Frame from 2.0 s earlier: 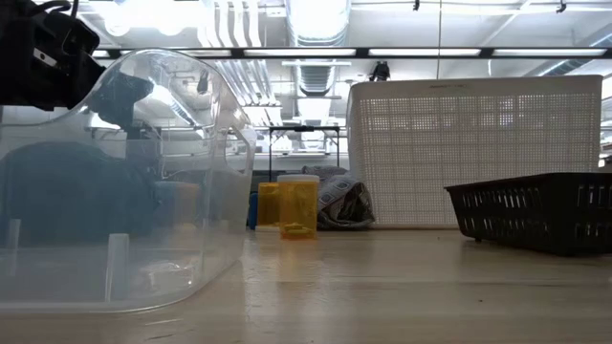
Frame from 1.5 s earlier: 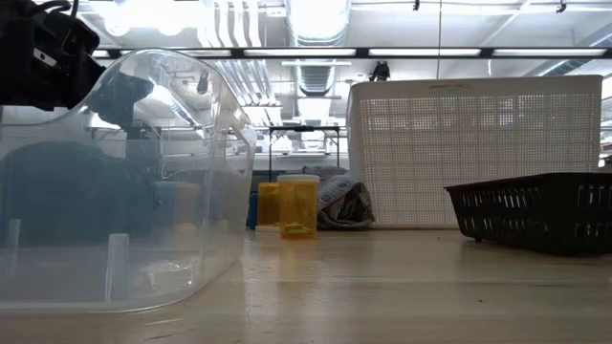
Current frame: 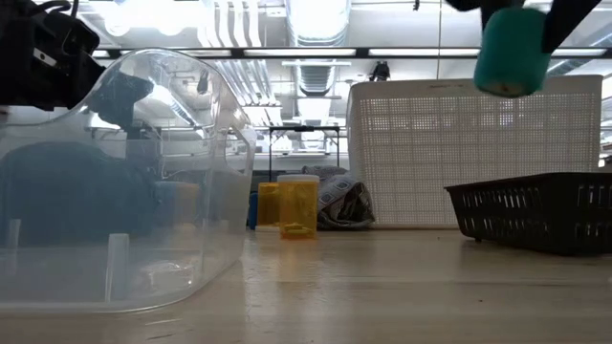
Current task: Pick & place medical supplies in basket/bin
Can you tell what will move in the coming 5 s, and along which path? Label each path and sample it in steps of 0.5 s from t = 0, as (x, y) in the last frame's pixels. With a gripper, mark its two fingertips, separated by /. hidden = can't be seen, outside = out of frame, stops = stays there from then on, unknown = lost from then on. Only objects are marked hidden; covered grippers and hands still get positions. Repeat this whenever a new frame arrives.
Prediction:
teal bandage roll: (514, 53) (531, 106) (535, 136) (516, 180) (518, 202) (517, 212) stops
right gripper: (491, 55)/(546, 52) (515, 106)/(556, 105) (524, 136)/(555, 137) (508, 179)/(535, 182) (511, 200)/(538, 203) (497, 200)/(537, 204) (491, 170)/(534, 169) (400, 85)/(414, 80) (326, 26)/(330, 45) (313, 27)/(323, 48) (271, 17)/(288, 42)

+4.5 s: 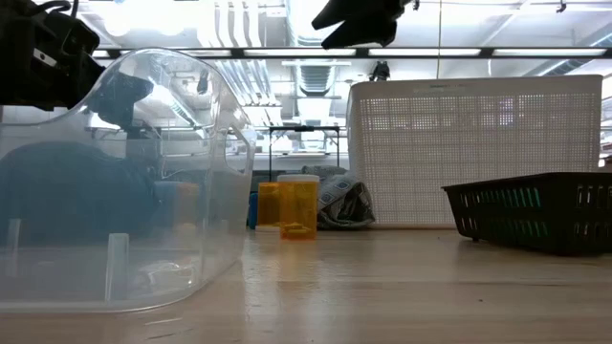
right gripper: (313, 27)/(323, 48) (271, 17)/(288, 42) (230, 72)/(253, 86) (235, 123)/(257, 132) (252, 172)/(272, 180) (252, 183)/(276, 189) (251, 190)/(277, 194) (251, 193)/(278, 196) (251, 186)/(271, 192) (252, 200)/(279, 200) (255, 205)/(283, 204)

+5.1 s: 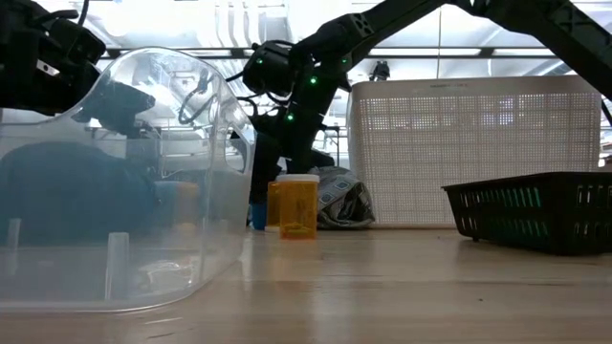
blue bandage roll: (265, 211) (266, 211) (266, 211) (265, 173) (303, 96) (399, 53) (495, 78) (540, 120) (542, 147) (548, 179) (549, 201)
right gripper: (255, 205)/(284, 204) (257, 205)/(278, 204) (257, 204)/(277, 204) (255, 166)/(276, 166) (291, 85)/(313, 88) (392, 34)/(401, 42) (480, 57)/(491, 64) (509, 101)/(545, 103) (516, 125)/(547, 123) (520, 160)/(553, 158) (514, 180)/(551, 177)

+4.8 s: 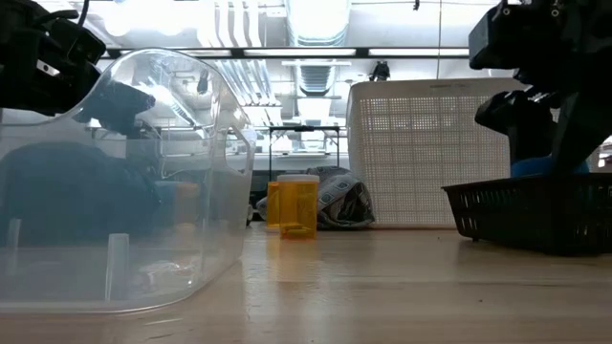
blue bandage roll: (550, 196) (549, 209) stops
right gripper: (519, 180)/(553, 181) (506, 182)/(549, 171) (459, 123)/(504, 120) (412, 65)/(459, 69) (335, 69)/(361, 78) (260, 100)/(271, 111) (223, 147)/(238, 155) (223, 179)/(238, 187) (223, 189)/(239, 196) (225, 178)/(241, 185) (222, 176)/(240, 181)

